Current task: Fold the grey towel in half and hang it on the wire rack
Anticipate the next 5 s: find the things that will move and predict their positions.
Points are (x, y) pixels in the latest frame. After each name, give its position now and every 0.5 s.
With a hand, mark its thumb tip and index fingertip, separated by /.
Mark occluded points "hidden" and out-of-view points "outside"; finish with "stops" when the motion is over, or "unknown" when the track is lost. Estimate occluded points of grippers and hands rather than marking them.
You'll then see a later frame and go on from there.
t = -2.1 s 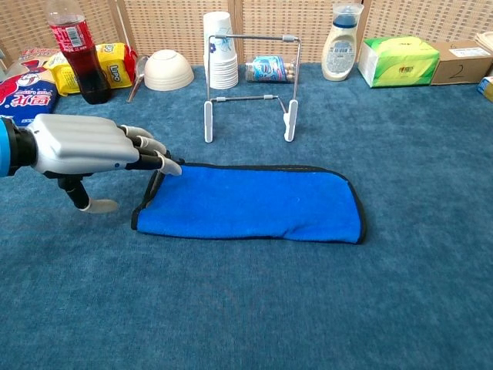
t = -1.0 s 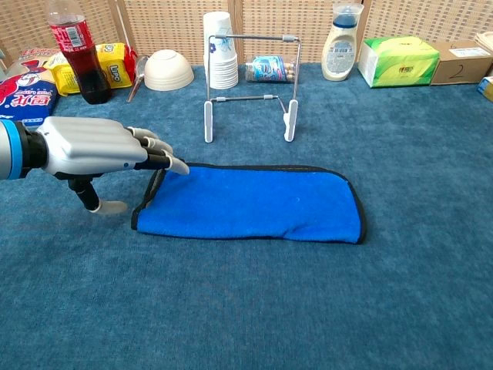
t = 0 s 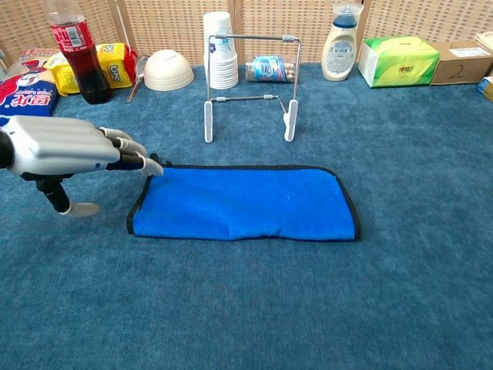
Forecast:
blue towel with black trim: (243, 203) (243, 203) (243, 203) (243, 203) (243, 203) (243, 203) (243, 202) (243, 201) (247, 202) (252, 200) (235, 175)
silver five-fingered robot hand: (99, 208)/(163, 173) (113, 198)/(176, 161) (118, 197)/(180, 161) (131, 202)/(192, 168) (141, 203)/(199, 171) (148, 202)/(206, 169) (159, 197)/(218, 161) (154, 193)/(213, 151) (169, 193)/(206, 174) (177, 187)/(192, 183) (175, 113)/(184, 131)

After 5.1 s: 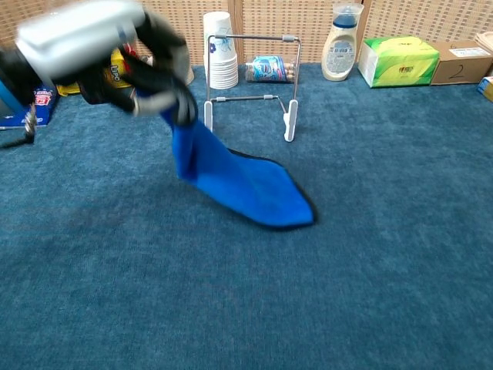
blue towel with black trim: (231, 170) (140, 50) (190, 37) (233, 25) (240, 25) (246, 35) (249, 40) (251, 49) (251, 67) (250, 77) (250, 78)
robot's left hand: (160, 90) outside outside outside outside outside outside outside outside outside outside

